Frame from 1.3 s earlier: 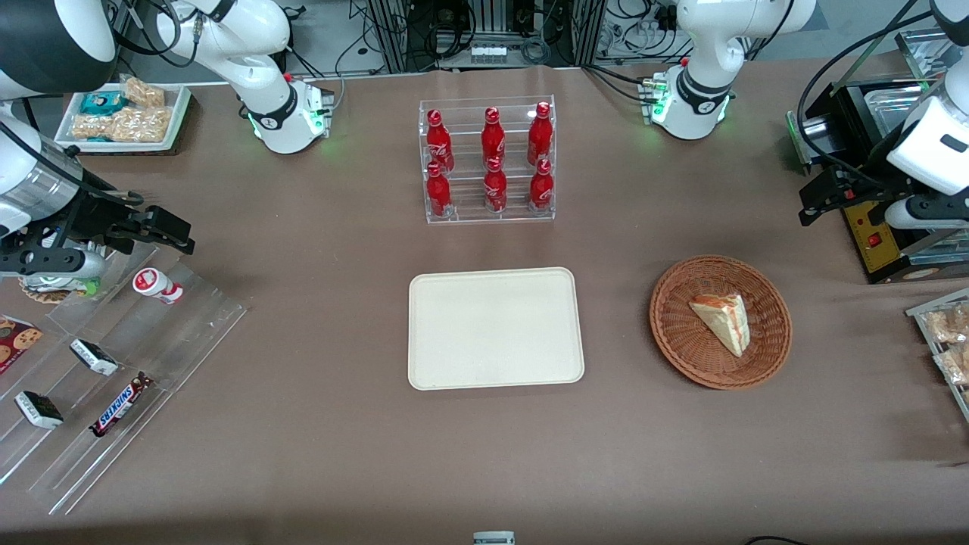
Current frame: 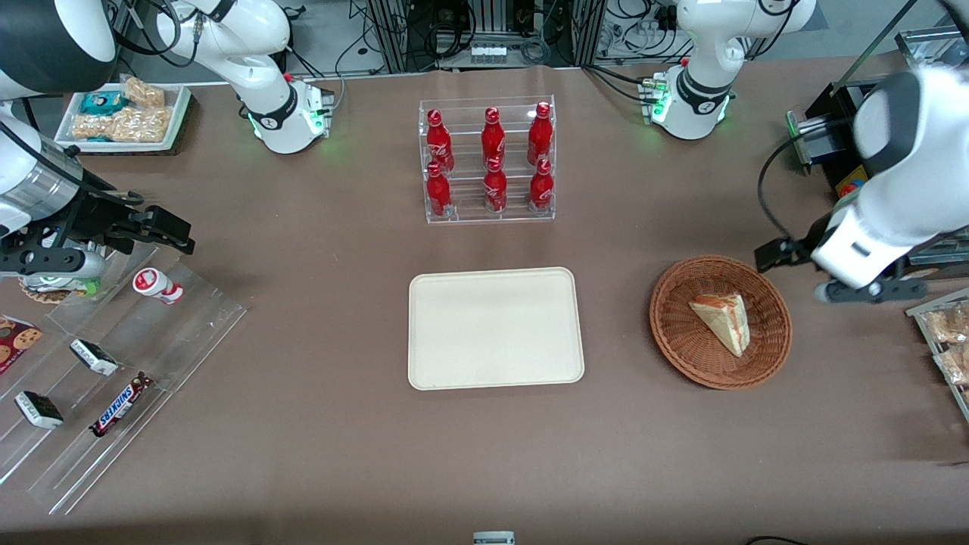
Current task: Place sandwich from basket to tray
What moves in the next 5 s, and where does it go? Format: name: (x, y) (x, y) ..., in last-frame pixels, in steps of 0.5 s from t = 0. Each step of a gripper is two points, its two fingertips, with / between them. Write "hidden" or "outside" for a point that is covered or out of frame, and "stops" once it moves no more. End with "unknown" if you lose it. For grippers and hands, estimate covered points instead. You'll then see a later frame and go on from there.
triangular sandwich: (724, 321) (724, 321) (724, 321) (724, 321) (718, 320) (661, 329) (557, 338) (507, 335) (501, 329) (495, 322) (495, 322)
right gripper: (759, 251)/(762, 269) (747, 276)/(746, 291) (736, 301)/(730, 313) (730, 315)/(721, 329) (731, 312)/(722, 326) (672, 319)/(662, 335) (566, 332)/(550, 339) (527, 328)/(506, 327) (537, 314)/(517, 310) (547, 300)/(528, 294) (684, 301)/(676, 314)

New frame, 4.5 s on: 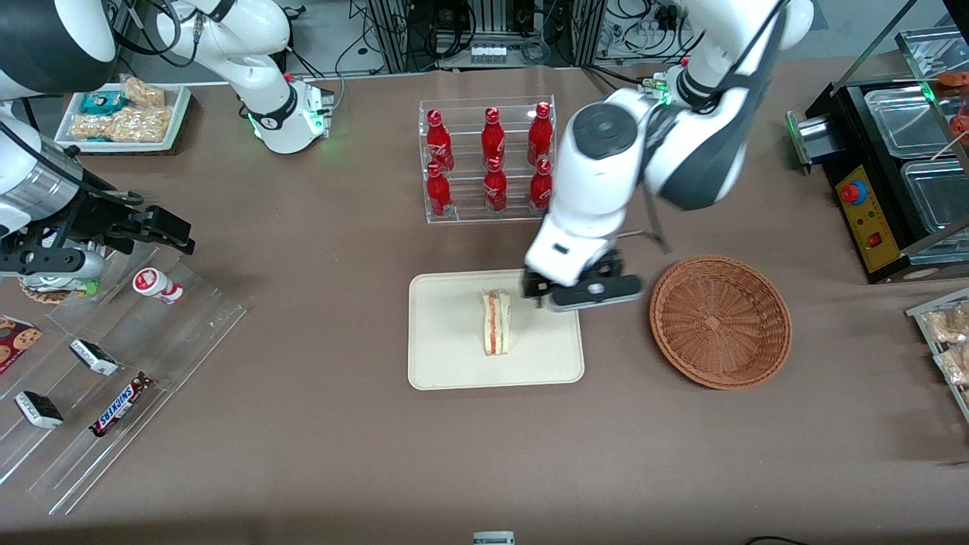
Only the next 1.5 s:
right gripper: (547, 300)/(528, 294) (684, 301)/(676, 314) (766, 254)/(761, 273) (839, 199)/(837, 222)

